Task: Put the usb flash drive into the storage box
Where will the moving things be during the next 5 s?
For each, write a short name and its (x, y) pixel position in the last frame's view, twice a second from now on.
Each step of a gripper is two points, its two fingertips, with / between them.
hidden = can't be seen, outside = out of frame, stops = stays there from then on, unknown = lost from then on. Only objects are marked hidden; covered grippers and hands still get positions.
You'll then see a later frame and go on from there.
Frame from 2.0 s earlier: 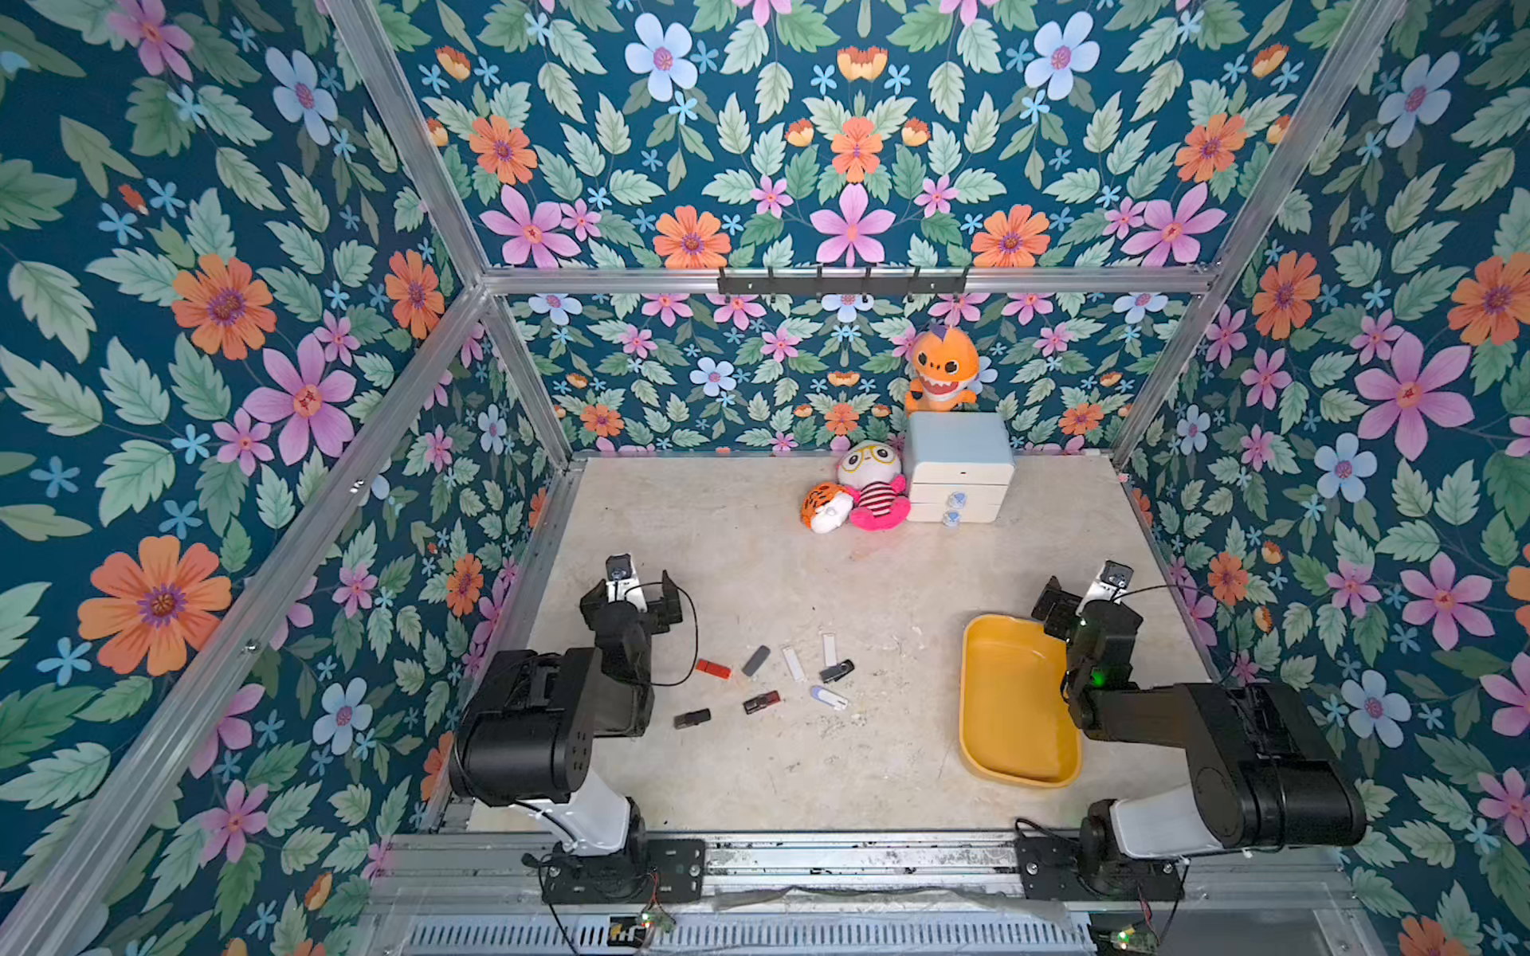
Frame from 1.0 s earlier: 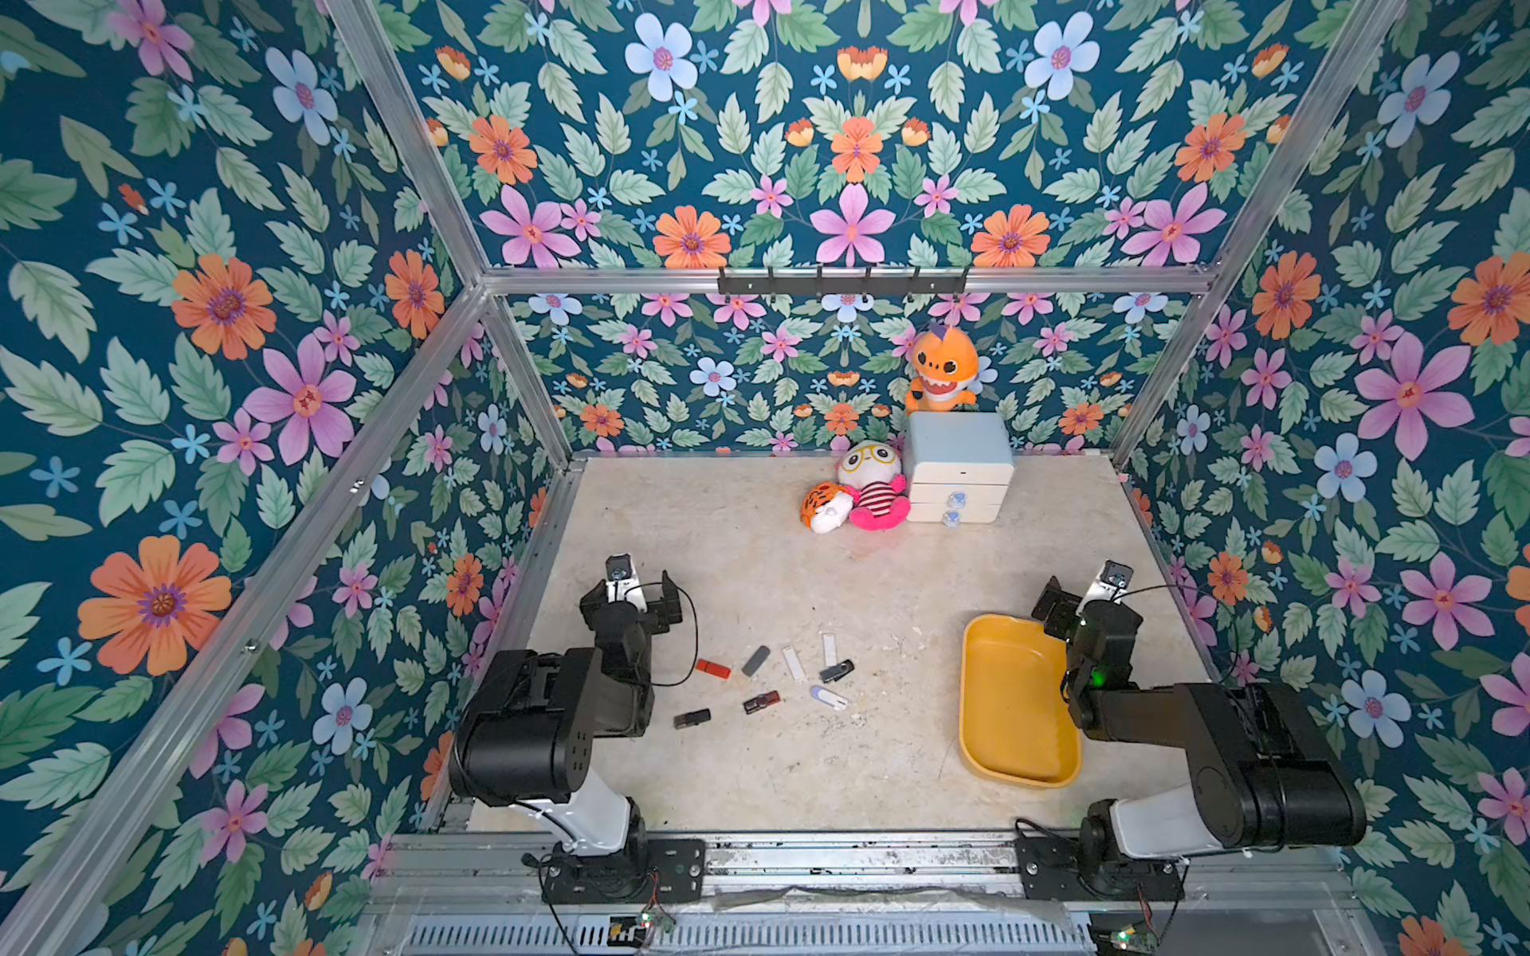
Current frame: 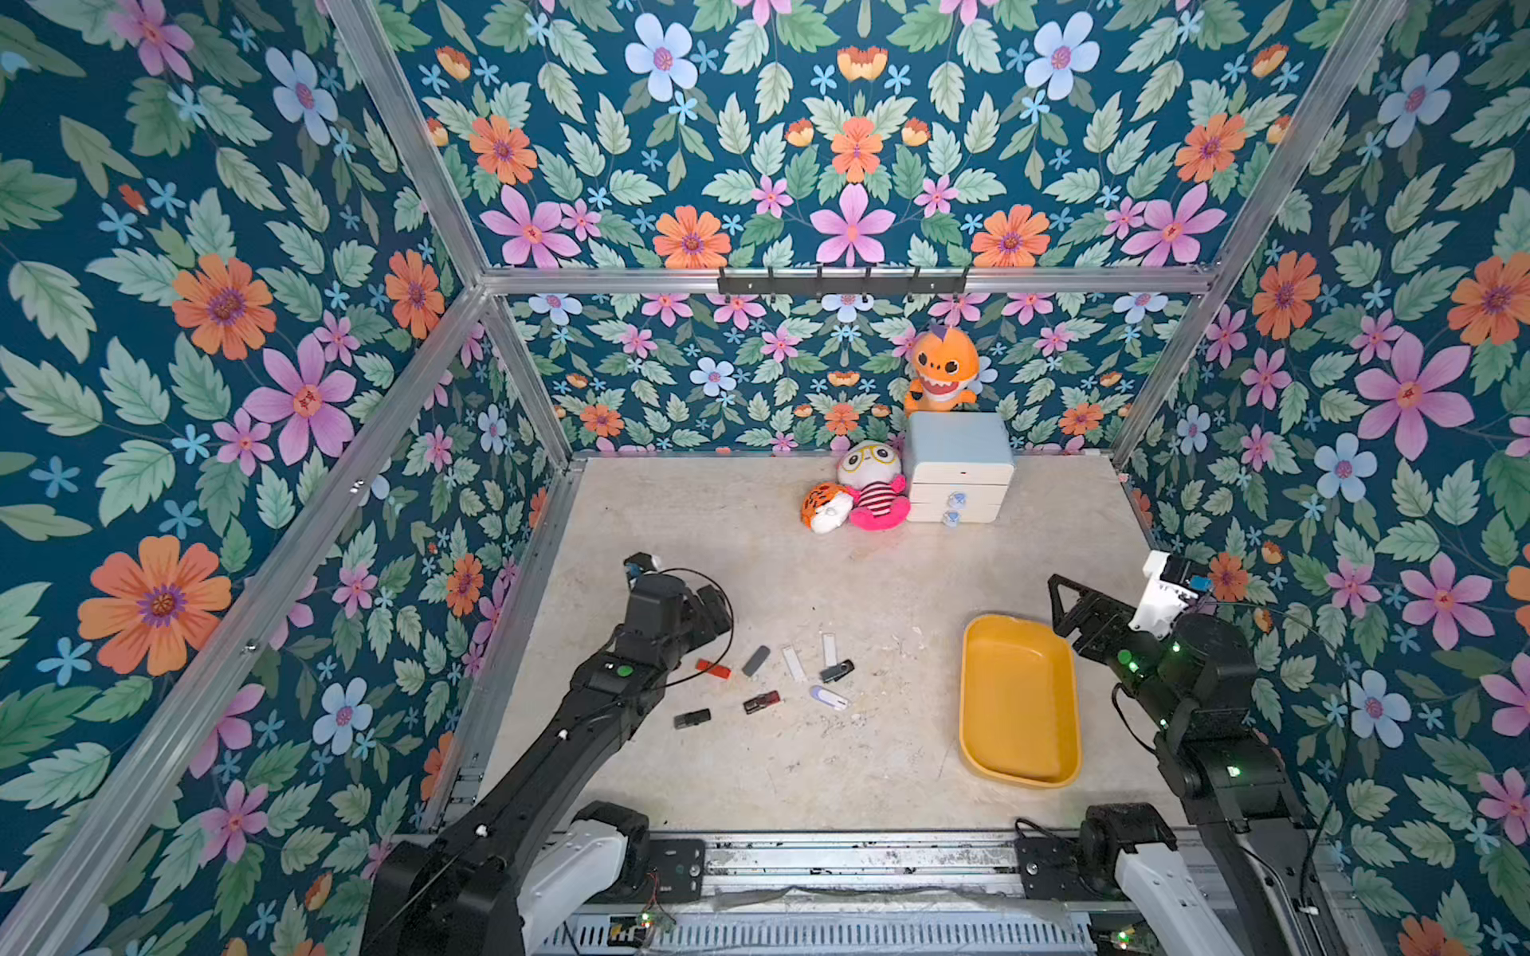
yellow storage tray: (1018, 698) (1018, 698) (1018, 698) (1018, 698) (1018, 698) (1018, 698) (1018, 698) (1018, 698) (1018, 698) (994, 679) (980, 668)
robot's left gripper: (670, 620)/(718, 596) (695, 663)/(736, 644) (699, 672)/(736, 655) (699, 670)/(724, 660) (703, 682)/(727, 674) (707, 674)/(721, 670) (709, 671)/(718, 669) (794, 640)/(803, 638) (995, 655)/(1004, 657) (958, 633)/(967, 633) (930, 628)/(939, 628)
robot's right gripper: (1051, 578)/(1094, 596) (1025, 625)/(1064, 644) (1011, 625)/(1048, 644) (1008, 624)/(1042, 643) (1007, 625)/(1042, 644) (1007, 627)/(1042, 645) (1007, 627)/(1041, 646) (1020, 618)/(1056, 638) (1069, 608)/(1105, 642) stops

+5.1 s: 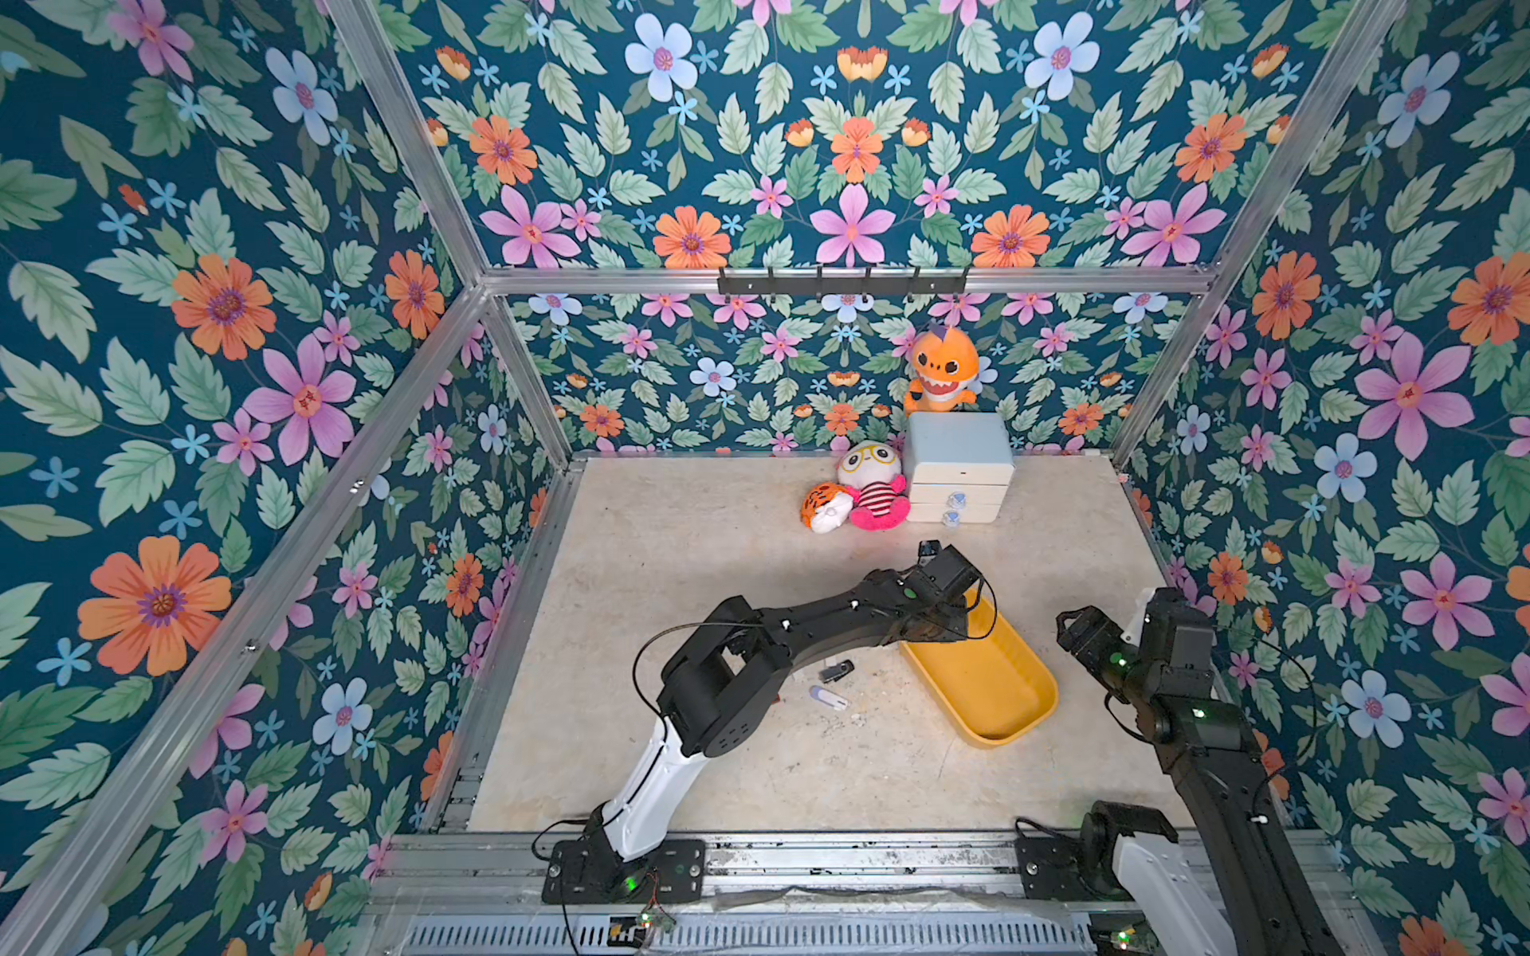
robot's left gripper: (944, 624)/(953, 624) (959, 627)/(968, 626) (952, 593)/(988, 592) (737, 613)/(771, 601) (662, 630)/(703, 618) (651, 637)/(693, 629) stops
robot's right gripper: (1060, 616)/(1095, 649) (1056, 618)/(1091, 651) (1055, 611)/(1087, 641) (919, 606)/(954, 613) (831, 635)/(864, 634) (819, 646)/(844, 644) (825, 649)/(838, 648) (810, 611)/(821, 610) (921, 594)/(933, 594) (920, 643)/(931, 643) (931, 639)/(942, 640)

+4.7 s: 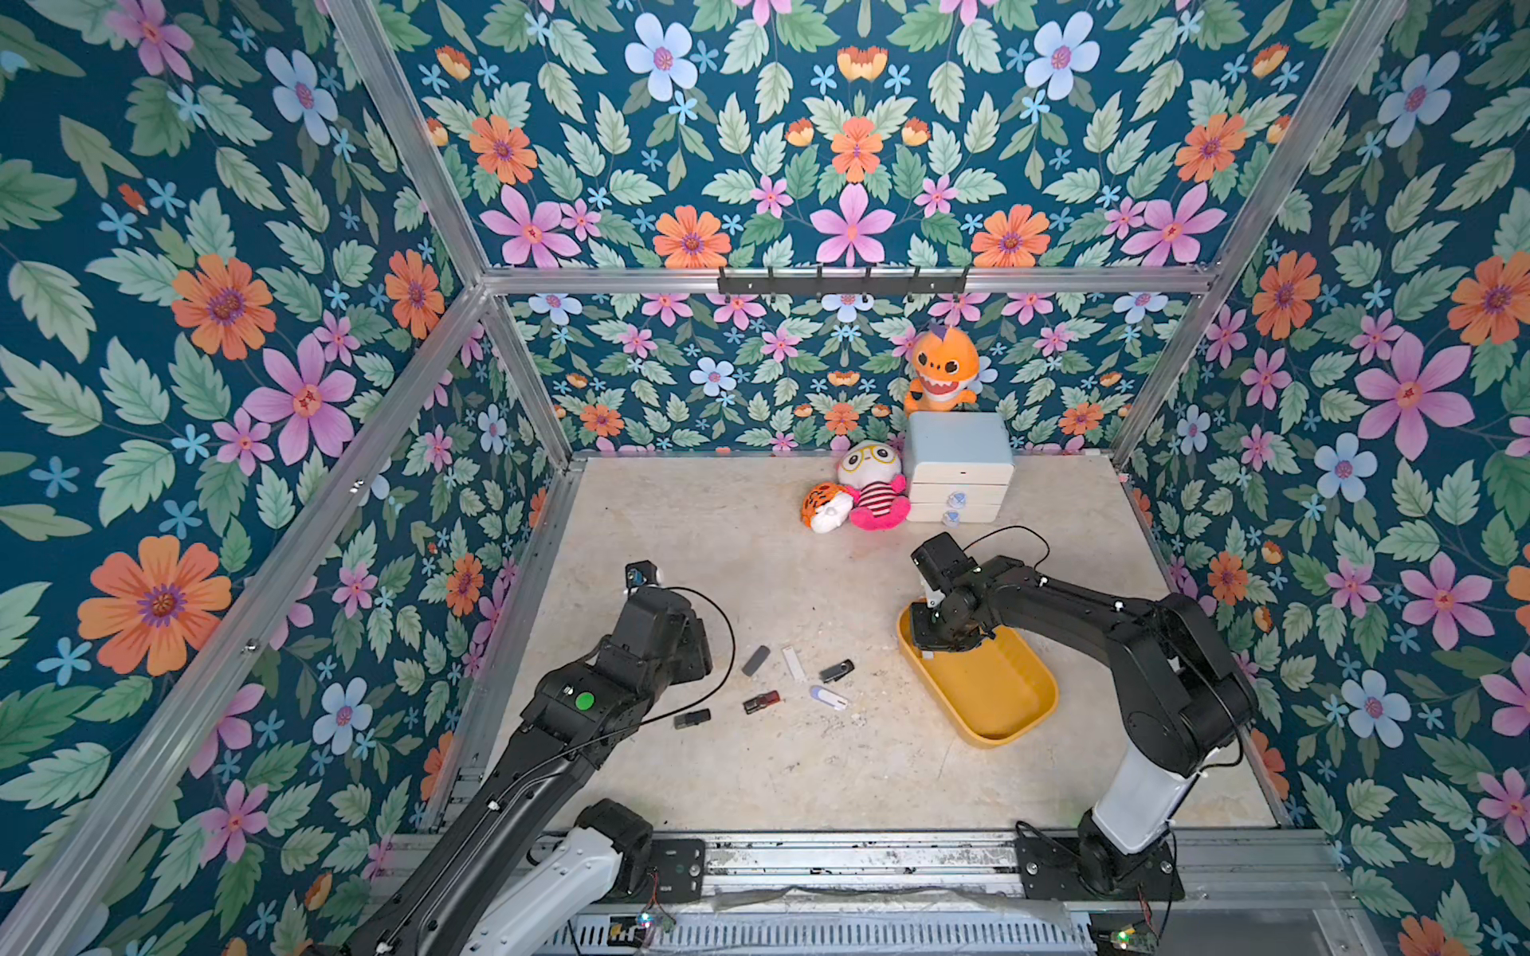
robot's left gripper: (659, 641)/(703, 633) (661, 642)/(705, 634) (662, 643)/(706, 635) (696, 647)/(737, 640) (769, 663)/(804, 656) (776, 665)/(801, 659) (781, 665)/(791, 663) (838, 636)/(848, 634) (884, 638)/(894, 636) (885, 641)/(895, 639) (904, 599)/(913, 597)
robot's right gripper: (921, 642)/(931, 642) (946, 639)/(957, 640) (934, 638)/(945, 638) (934, 619)/(964, 619) (971, 650)/(1002, 652) (968, 651)/(999, 653) (965, 649)/(994, 651) (973, 640)/(1002, 644) (1023, 623)/(1051, 636) stops

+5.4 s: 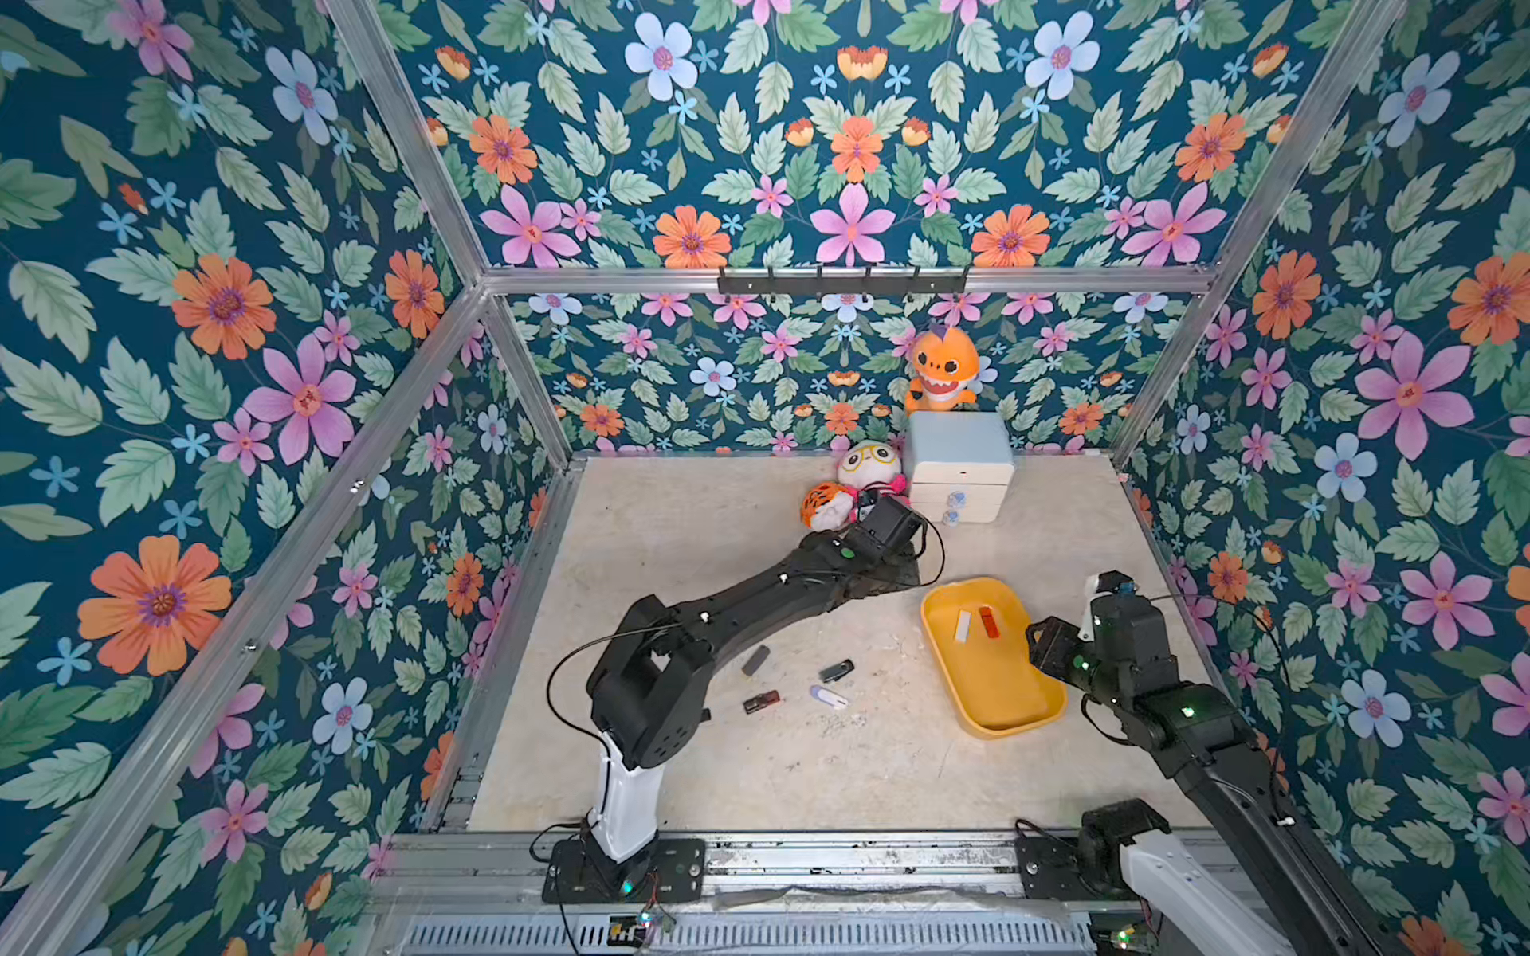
yellow storage tray: (992, 657) (992, 657) (992, 657) (991, 657) (987, 652) (987, 652) (973, 652) stops
robot's left gripper: (896, 572)/(906, 571) (952, 599)/(962, 598) (947, 613)/(956, 611) (936, 610)/(951, 608) (942, 590)/(968, 586) (863, 596)/(894, 591) (817, 623)/(848, 617) (809, 629)/(841, 623) (689, 630)/(723, 619) (673, 648)/(708, 638) (663, 643)/(698, 632)
robot's right gripper: (1027, 630)/(1057, 643) (1031, 631)/(1060, 645) (1030, 633)/(1059, 647) (1029, 634)/(1058, 647) (1028, 634)/(1058, 648) (1027, 644)/(1068, 667) (1025, 663)/(1051, 678) (1006, 672)/(1036, 690) (916, 646)/(949, 647) (823, 674)/(856, 666) (761, 658)/(794, 655)

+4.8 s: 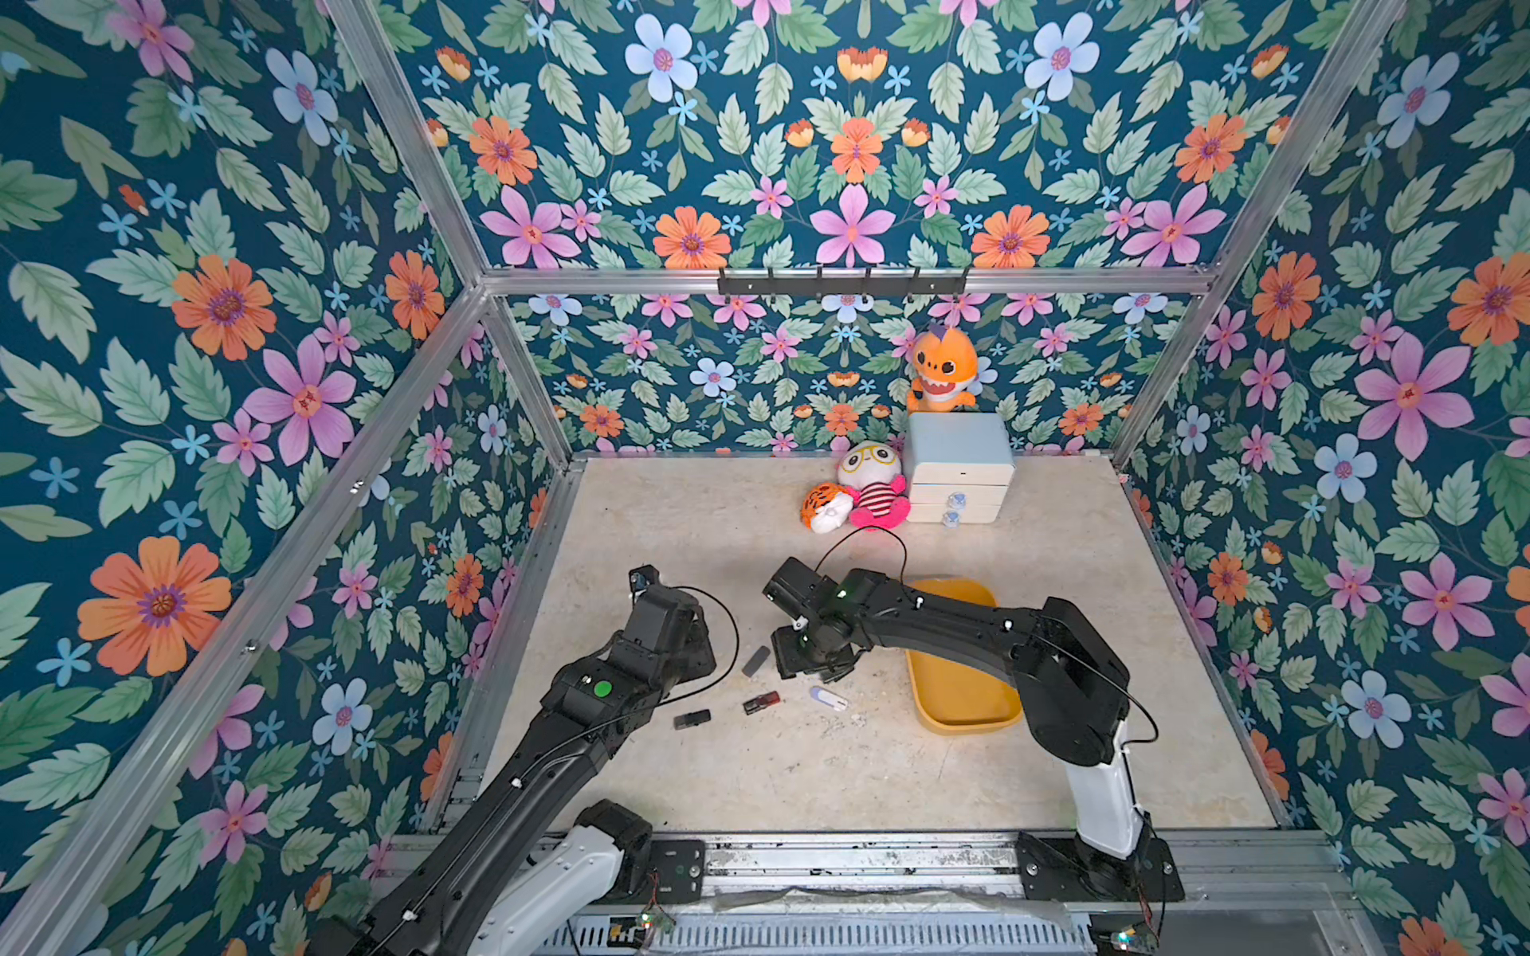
robot's right gripper: (781, 664)/(814, 658) (743, 658)/(777, 655) (740, 660)/(769, 658) (755, 661)/(770, 657) (758, 656)/(769, 653) (795, 612)/(807, 609) (934, 629)/(946, 630) (912, 639)/(922, 642) (907, 632)/(917, 636) (930, 630)/(941, 633) (907, 626)/(918, 629)

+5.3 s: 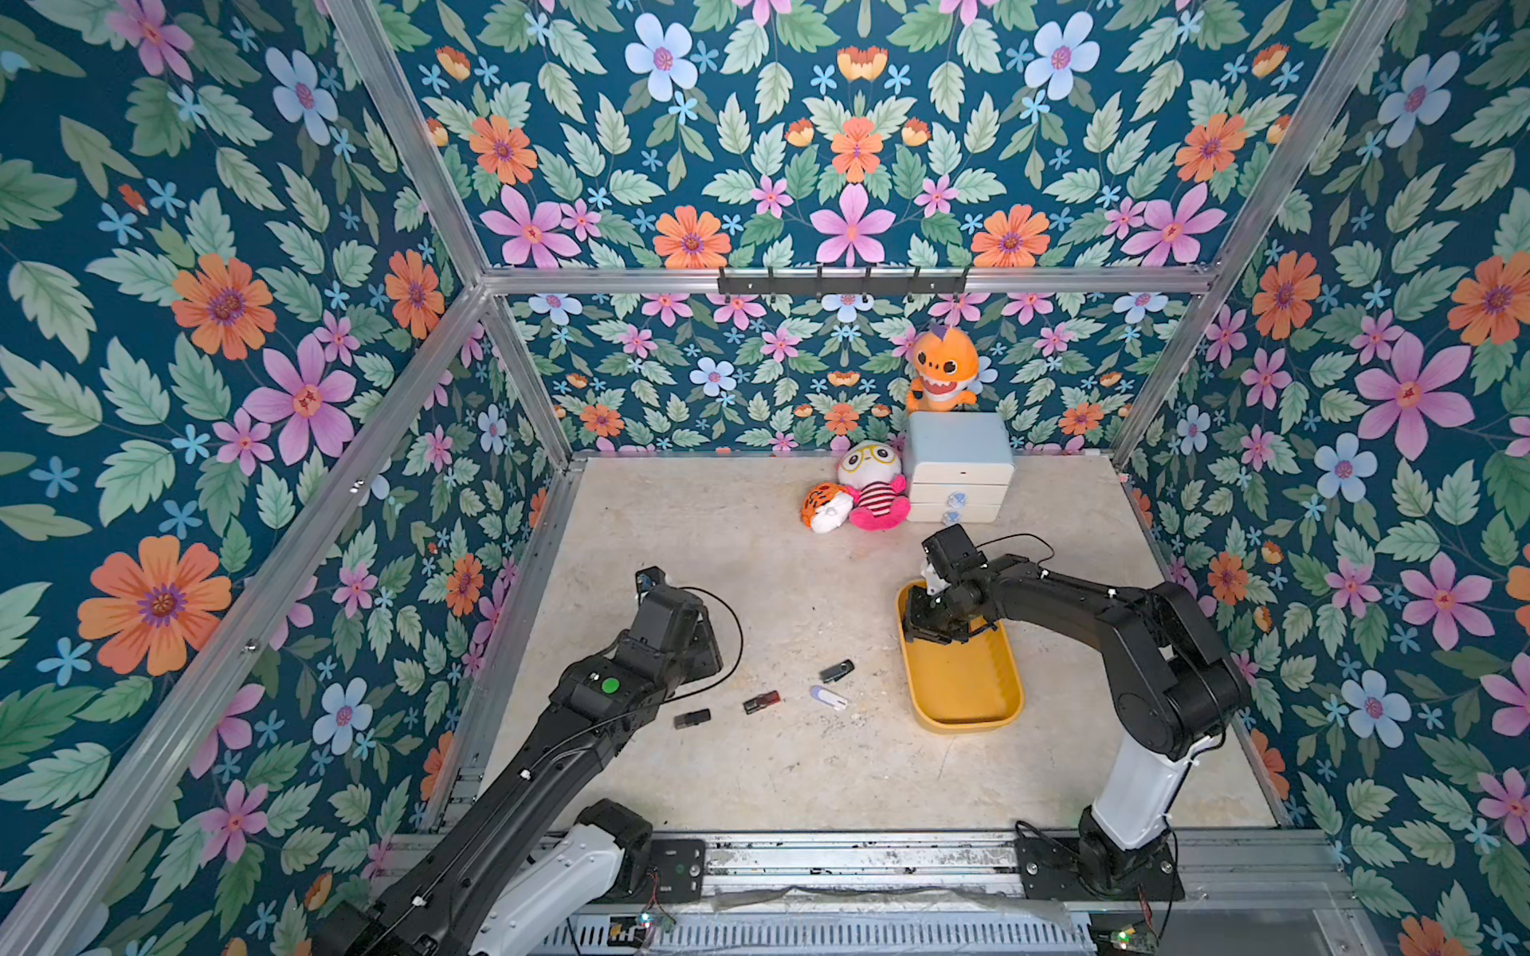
robot's left gripper: (676, 648)/(713, 637) (676, 648)/(713, 637) (673, 649)/(721, 636) (767, 649)/(810, 652) (820, 643)/(852, 658) (825, 661)/(850, 675) (833, 667)/(836, 669) (880, 618)/(889, 620) (971, 634)/(980, 633) (976, 664)/(984, 662) (977, 667)/(992, 663)
robot's right gripper: (904, 629)/(914, 632) (918, 632)/(929, 635) (908, 627)/(933, 634) (955, 643)/(982, 649) (988, 665)/(1016, 673) (987, 680)/(1015, 689) (986, 678)/(1014, 687) (991, 675)/(1017, 684) (1013, 674)/(1037, 685) stops

